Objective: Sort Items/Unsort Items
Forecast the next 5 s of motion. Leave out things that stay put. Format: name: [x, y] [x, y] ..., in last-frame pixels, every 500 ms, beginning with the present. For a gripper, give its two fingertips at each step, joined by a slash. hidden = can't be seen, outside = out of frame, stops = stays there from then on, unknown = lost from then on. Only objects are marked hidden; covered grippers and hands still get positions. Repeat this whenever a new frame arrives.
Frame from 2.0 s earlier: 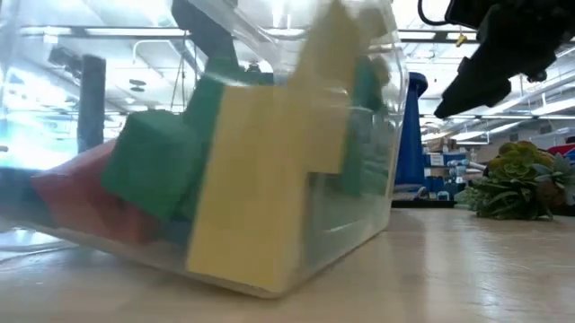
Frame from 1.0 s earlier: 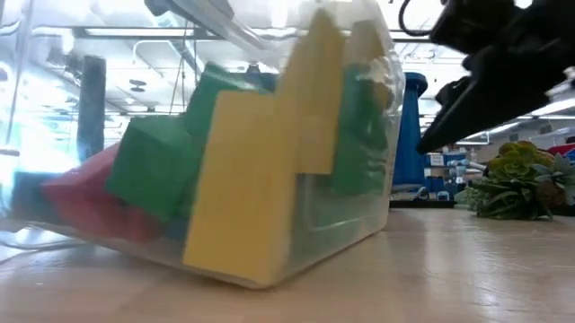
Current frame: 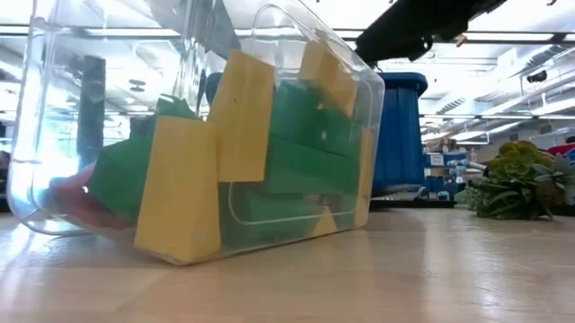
clear plastic box: [193, 124] [202, 124] [211, 127] [232, 131] [247, 124] [272, 129] [292, 133] [354, 125] [350, 124] stops
yellow wedge block: [180, 190] [184, 190] [159, 192] [113, 194] [111, 184] [161, 190] [199, 195] [237, 197] [232, 196] stops
yellow wedge block: [241, 118] [248, 115] [211, 123] [144, 138] [144, 126] [189, 140] [223, 151] [262, 144] [255, 146] stops
small yellow triangular block: [323, 223] [333, 223] [318, 223] [295, 222] [304, 221] [322, 219] [342, 219] [410, 226] [402, 226] stops
yellow cylinder block: [361, 212] [372, 212] [370, 212] [372, 214] [389, 215] [397, 214] [411, 213] [493, 216] [486, 217] stops
yellow rectangular block: [367, 145] [378, 145] [372, 143] [366, 137] [385, 131] [395, 138] [409, 142] [486, 132] [479, 131] stops
yellow rectangular block: [365, 179] [376, 179] [373, 178] [373, 176] [394, 174] [402, 177] [415, 178] [495, 174] [489, 174] stops
yellow rectangular block: [328, 77] [337, 72] [313, 70] [271, 65] [276, 52] [301, 72] [321, 83] [367, 72] [351, 78] stops
long green block: [311, 169] [321, 167] [303, 168] [274, 170] [285, 166] [307, 172] [328, 176] [376, 179] [367, 180] stops
left gripper: [237, 56]/[229, 56] [227, 32]/[218, 32] [219, 53]/[210, 51] [226, 55]/[217, 53] [232, 38]/[223, 38] [259, 50]/[251, 49] [280, 61]/[272, 59] [317, 61]/[309, 59] [296, 55]/[287, 56] [238, 45]/[228, 47] [190, 64]/[183, 53]
right gripper: [358, 57]/[358, 41] [374, 59]/[384, 36] [382, 66]/[405, 25] [404, 59]/[415, 23] [481, 29]/[442, 20] [465, 68]/[441, 29] [430, 71]/[430, 11] [409, 33]/[418, 15] [451, 13]/[452, 2] [450, 22]/[436, 3] [446, 36]/[423, 11]

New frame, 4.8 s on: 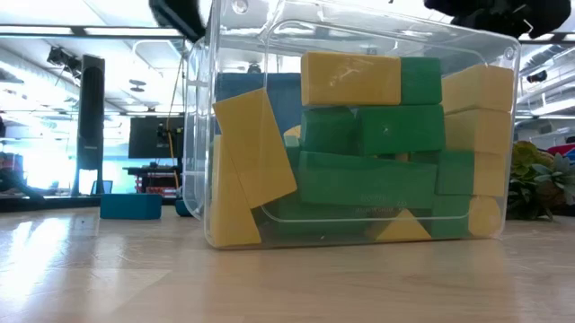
clear plastic box: [349, 124] [349, 124] [362, 124] [384, 121] [402, 111] [399, 103] [397, 103] [400, 94] [404, 68] [395, 22] [341, 0]
yellow wedge block: [232, 196] [232, 196] [249, 197] [263, 197] [276, 177] [285, 156] [274, 178] [266, 196] [261, 199] [247, 197] [247, 197]
yellow wedge block: [255, 146] [255, 146] [273, 147] [286, 146] [296, 122] [307, 113] [303, 171] [304, 212] [307, 217] stops
small yellow triangular block: [402, 226] [402, 226] [418, 226] [438, 227] [462, 208] [456, 185] [408, 203] [378, 215] stops
yellow cylinder block: [484, 217] [484, 217] [501, 217] [528, 219] [557, 201] [534, 180] [471, 198] [434, 209] stops
yellow rectangular block: [478, 131] [478, 131] [495, 130] [520, 127] [542, 109] [539, 90] hidden hidden hidden hidden hidden
yellow rectangular block: [488, 174] [488, 174] [505, 174] [532, 173] [555, 154] [526, 146] [459, 184] [419, 208] stops
yellow rectangular block: [351, 79] [351, 79] [362, 80] [364, 78] [363, 62] [371, 43] hidden hidden [274, 189] stops
long green block: [367, 180] [367, 180] [384, 180] [403, 180] [423, 162] [414, 149] [372, 186] [346, 209] stops
red block: hidden hidden hidden hidden [219, 206] [208, 206] [181, 206] [165, 205] stops
left gripper: [203, 39]/[193, 41] [172, 100]/[169, 72] [198, 117]/[194, 91] [220, 129]/[215, 105] [227, 132]/[212, 115] [228, 128]/[184, 130] [231, 121]/[162, 141] [236, 106]/[148, 146] [243, 77]/[166, 108] [244, 18]/[178, 23] outside
right gripper: [449, 27]/[426, 4] [440, 49]/[418, 22] [443, 58]/[423, 31] [443, 75]/[425, 55] [437, 89]/[420, 76] [433, 93]/[419, 72] [438, 125]/[421, 83] [448, 137]/[426, 89] [472, 111]/[440, 78] [474, 75]/[443, 36] [483, 59]/[452, 7]

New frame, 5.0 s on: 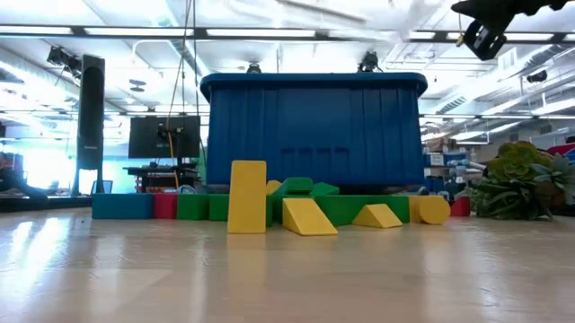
clear plastic box: [341, 0] hidden [216, 13] [185, 70] [167, 115] [167, 136] [180, 122] [169, 151] [171, 158] [167, 167] [164, 176]
left gripper: outside outside outside outside [176, 76]/[166, 76] [182, 97]/[171, 97] [190, 90]/[180, 91] [190, 122]/[180, 122] [198, 134]/[186, 134] [211, 97]/[201, 97] [224, 61]/[215, 60]
right gripper: [483, 59]/[452, 7] [482, 65]/[448, 19] [465, 71]/[432, 33] [420, 75]/[408, 55] [386, 100]/[385, 91] [371, 136]/[371, 130] [367, 143]/[367, 138] [367, 142]/[367, 137] [367, 142]/[367, 137] [365, 143]/[365, 138] [363, 144]/[363, 139]

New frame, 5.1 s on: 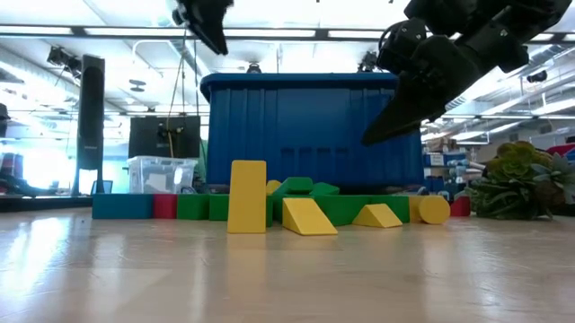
left gripper: [226, 54]/[218, 53] [241, 68]/[234, 69] [248, 95]/[237, 97] [248, 117]/[237, 117] [246, 122]/[235, 121] [257, 117]/[244, 120] [258, 118]/[246, 121] [264, 127]/[252, 131] [271, 137]/[257, 141] [274, 135]/[261, 139] [279, 127]/[267, 131]
right gripper: [363, 144]/[363, 139] [366, 131]/[366, 126] [397, 152]/[393, 148] [383, 146]/[377, 143] [380, 154]/[375, 151] [391, 168]/[386, 165] [401, 188]/[396, 184] [404, 194]/[399, 190] [408, 192]/[402, 188] [429, 192]/[409, 188] [431, 202]/[414, 198]

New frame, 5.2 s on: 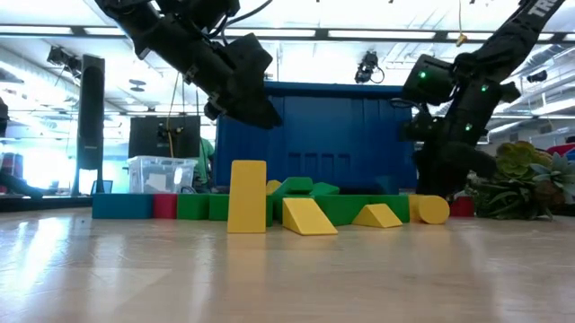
yellow rectangular block: hidden [404, 109] [349, 53] hidden hidden hidden hidden hidden hidden hidden hidden
left gripper: [281, 124]/[270, 128] [285, 118]/[273, 123] [296, 99]/[284, 107] [297, 95]/[285, 105] stops
right gripper: [431, 206]/[416, 203] [410, 113]/[400, 106] [350, 57]/[341, 51] [351, 96]/[339, 91] [359, 95]/[343, 90] [371, 47]/[361, 45] [398, 53]/[391, 53] [411, 104]/[403, 102] [419, 147]/[403, 150] [422, 170]/[402, 168] [422, 170]/[402, 168]

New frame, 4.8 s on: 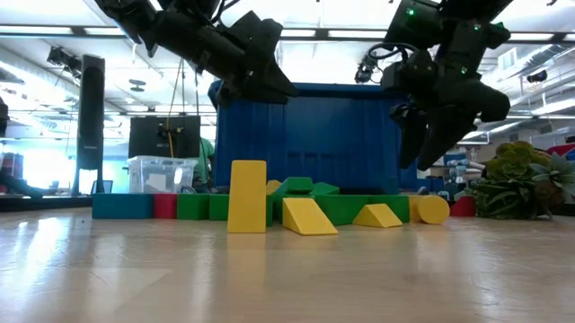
yellow rectangular block: [419, 208] [419, 208] [405, 179] [392, 149] [360, 79] hidden hidden hidden hidden hidden hidden
right gripper: [422, 170]/[402, 168] [420, 170]/[401, 169] [410, 162]/[393, 156] [400, 153]/[385, 144] [364, 89]/[354, 81] [353, 78]/[345, 72] [363, 96]/[350, 90] [366, 80]/[355, 75] [402, 84]/[381, 92] [435, 136]/[403, 144] [450, 207]/[414, 200]

